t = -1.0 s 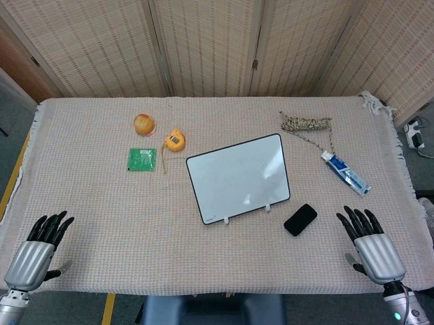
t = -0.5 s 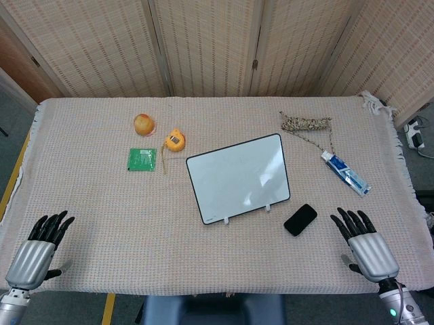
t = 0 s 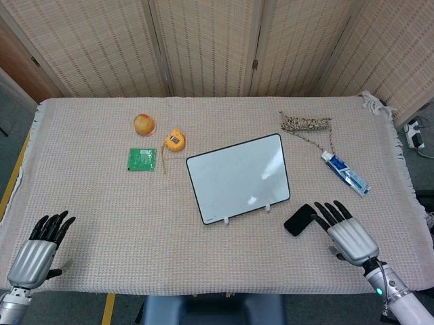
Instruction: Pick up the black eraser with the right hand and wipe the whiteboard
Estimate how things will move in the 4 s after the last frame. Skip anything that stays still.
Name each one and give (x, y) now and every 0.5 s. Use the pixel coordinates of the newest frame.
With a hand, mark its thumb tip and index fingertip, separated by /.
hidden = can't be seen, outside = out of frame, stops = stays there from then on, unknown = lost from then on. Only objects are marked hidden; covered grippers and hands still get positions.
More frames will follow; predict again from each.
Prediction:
black eraser: (300, 219) (300, 219) (300, 219) (300, 219) (299, 217) (289, 206) (269, 188) (255, 175) (254, 175)
right robot hand: (330, 247)/(311, 215) (321, 239)/(304, 213) (314, 235)/(299, 210) (308, 231)/(294, 207) (304, 227)/(292, 204) (294, 215)/(284, 193) (274, 198)/(266, 177) (261, 187)/(253, 164) (261, 192)/(251, 160)

